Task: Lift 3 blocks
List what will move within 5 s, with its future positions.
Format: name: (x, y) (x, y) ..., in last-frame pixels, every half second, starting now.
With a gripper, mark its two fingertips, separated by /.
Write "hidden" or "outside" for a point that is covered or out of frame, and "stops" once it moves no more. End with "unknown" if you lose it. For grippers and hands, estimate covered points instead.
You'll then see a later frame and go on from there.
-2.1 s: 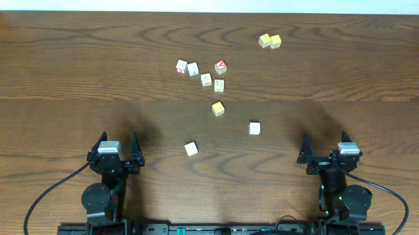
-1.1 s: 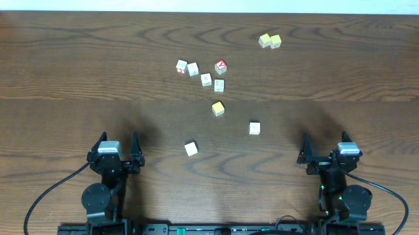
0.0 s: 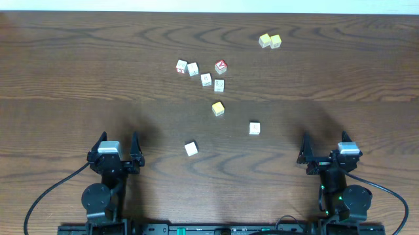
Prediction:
white letter block: (255, 128) (255, 128) (255, 128) (255, 128) (255, 128) (255, 128) (265, 129) (281, 131) (282, 130) (282, 130) hidden
robot's left gripper: (106, 134)/(134, 133) (115, 133)/(141, 133) (127, 130)/(152, 134) (131, 130)/(153, 124) (116, 132)/(140, 121) stops
robot's right gripper: (305, 133)/(341, 133) (293, 136)/(320, 128) (296, 128)/(324, 121) (276, 107)/(299, 107) (248, 128)/(270, 129) (247, 125)/(261, 126) (259, 129)/(268, 130) (277, 129)/(285, 129) (275, 131)/(292, 131) (224, 97)/(247, 92) (208, 114)/(229, 105)

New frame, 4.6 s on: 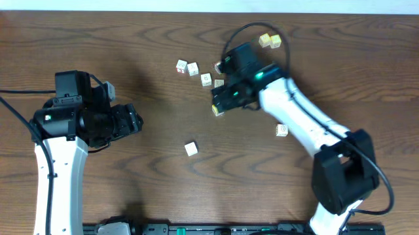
yellow block: (218, 108) hidden hidden hidden (263, 127) stops
robot's left gripper: (116, 132)/(140, 121) (116, 132)/(140, 121) (116, 132)/(140, 121) (116, 132)/(140, 121) (116, 132)/(140, 121) (116, 132)/(140, 121) (116, 132)/(140, 121) (115, 130)/(139, 119) (75, 154)/(94, 132) stops
robot's right gripper: (214, 103)/(236, 96) (210, 114)/(228, 106) (215, 110)/(221, 108) (240, 125)/(247, 124) (260, 124)/(267, 125) (260, 127)/(271, 128) (257, 127)/(269, 127) (235, 105)/(253, 103) (182, 141)/(198, 132) (184, 149)/(197, 143) (191, 150)/(201, 145)

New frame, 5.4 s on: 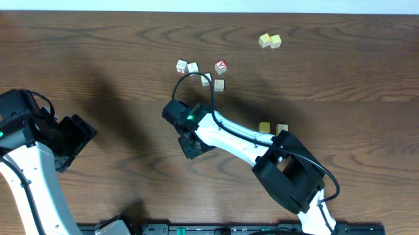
white picture block: hidden hidden (242, 128) (248, 127) (250, 127) stops
robot's left gripper: (73, 156)/(92, 133) (73, 156)/(92, 133) (73, 156)/(92, 133) (73, 156)/(92, 133) (73, 156)/(92, 134) (73, 156)/(91, 133) (105, 138)/(123, 121) (140, 124)/(158, 116) (177, 125)/(196, 121) (191, 128)/(196, 127) (200, 123)/(204, 122)
robot's right gripper: (194, 152)/(203, 147) (213, 141)/(220, 139) (240, 128)/(247, 129) (245, 126)/(253, 127) (247, 127)/(258, 128) (257, 104)/(271, 104) (317, 97)/(322, 98) (306, 123)/(306, 123) (297, 133)/(297, 133) (279, 135)/(279, 135) (286, 132)/(286, 132)

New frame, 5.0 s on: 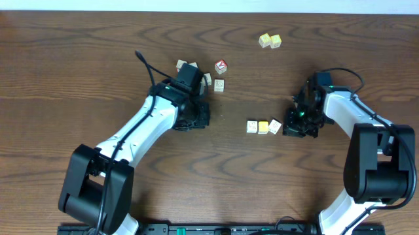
robot's left gripper: (199, 123)/(203, 122) (206, 128)/(210, 128) stops
robot's right gripper: (285, 133)/(285, 133) (286, 123)/(286, 123) (282, 117)/(282, 117) (278, 123)/(278, 123) (283, 131)/(283, 131) (280, 145)/(280, 145) (274, 139)/(274, 139) (273, 140)/(273, 140) (285, 118)/(285, 118) (285, 121)/(285, 121) (279, 127)/(279, 127)

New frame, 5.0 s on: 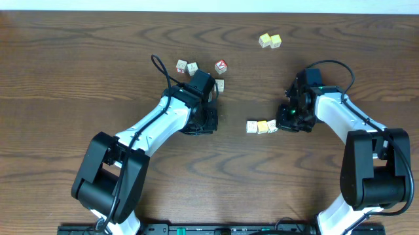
white letter block: (272, 126) (270, 127) (266, 127) (263, 127) (259, 127) stops
yellow block: (263, 127) (260, 126) (256, 126) (253, 127) (249, 127) stops
white picture block: (252, 127) (250, 127) (246, 127) (243, 127) (240, 127) stops
robot's left gripper: (205, 129)/(210, 129) (205, 129)/(210, 129) (205, 129)/(210, 129) (207, 129)/(211, 128) (219, 126)/(222, 126) (226, 126)/(227, 125) stops
robot's right gripper: (279, 127)/(279, 127) (275, 127)/(275, 127) (271, 125)/(271, 125) (268, 126)/(268, 126) (264, 126)/(264, 126) stops

